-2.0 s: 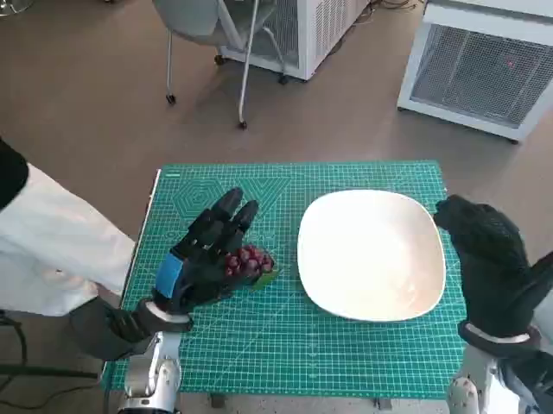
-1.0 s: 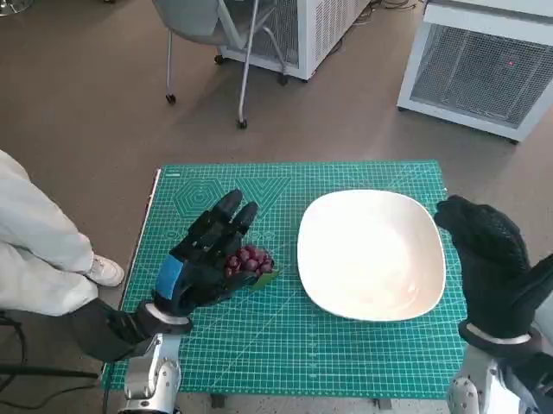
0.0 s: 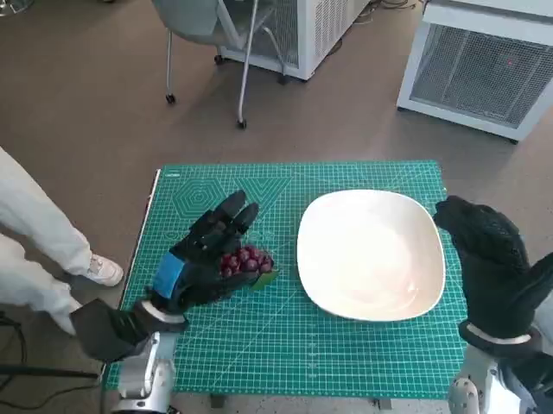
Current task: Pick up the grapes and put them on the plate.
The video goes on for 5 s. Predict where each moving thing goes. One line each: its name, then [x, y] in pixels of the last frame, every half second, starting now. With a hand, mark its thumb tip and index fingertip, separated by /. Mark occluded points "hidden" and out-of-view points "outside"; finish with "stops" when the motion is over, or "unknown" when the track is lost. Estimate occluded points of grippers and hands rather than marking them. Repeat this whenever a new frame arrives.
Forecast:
bunch of red grapes: [235, 263] [235, 263] [235, 263] [235, 263] [235, 263] [239, 256] [241, 255] [239, 254] [239, 255] [238, 257] [240, 242]
left robot hand: [256, 276]/[256, 206] [248, 281]/[247, 202] [239, 298]/[248, 220] [237, 298]/[250, 231] [241, 285]/[251, 227] [245, 276]/[258, 216] [245, 275]/[260, 218] [244, 271]/[260, 229] [242, 268]/[258, 235] [241, 269]/[258, 237] [243, 254]/[260, 222]

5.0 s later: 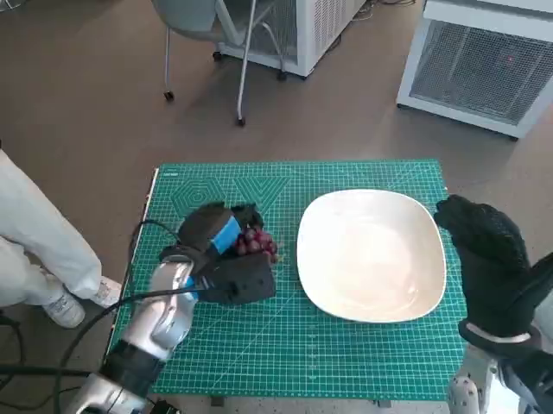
bunch of red grapes: [240, 242] [237, 216] [236, 213] [272, 212] [335, 216] [386, 221] [385, 223] [395, 229] [400, 229] [398, 255] [395, 253]
left robot hand: [243, 254]/[260, 222] [237, 229]/[261, 190] [236, 226]/[263, 185] [270, 226]/[296, 185] [327, 225]/[361, 188] [374, 226]/[416, 191] [374, 228]/[414, 195] [386, 235]/[427, 200] [390, 235]/[432, 185] [393, 229]/[427, 169] [370, 220]/[394, 151]
right robot hand: [551, 259]/[439, 206] [551, 258]/[438, 205] [551, 259]/[438, 206] [551, 256]/[438, 204] [551, 263]/[442, 206] [551, 268]/[446, 209] [551, 272]/[448, 210] stops

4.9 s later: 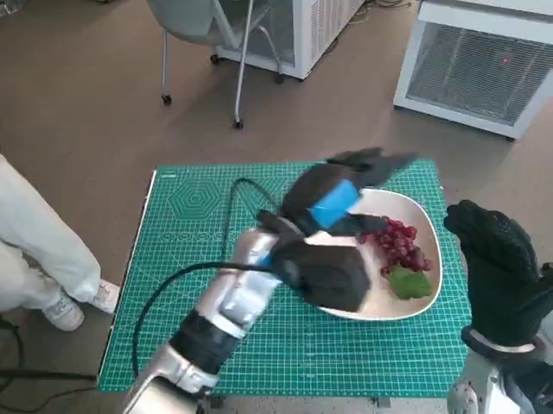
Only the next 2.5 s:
left robot hand: [386, 224]/[415, 157] [303, 201]/[311, 127] [232, 220]/[246, 161] [229, 250]/[245, 192] [231, 253]/[245, 196] [232, 255]/[246, 199]
right robot hand: [551, 270]/[449, 211] [551, 273]/[450, 211] [551, 270]/[445, 209] [551, 267]/[437, 211] stops

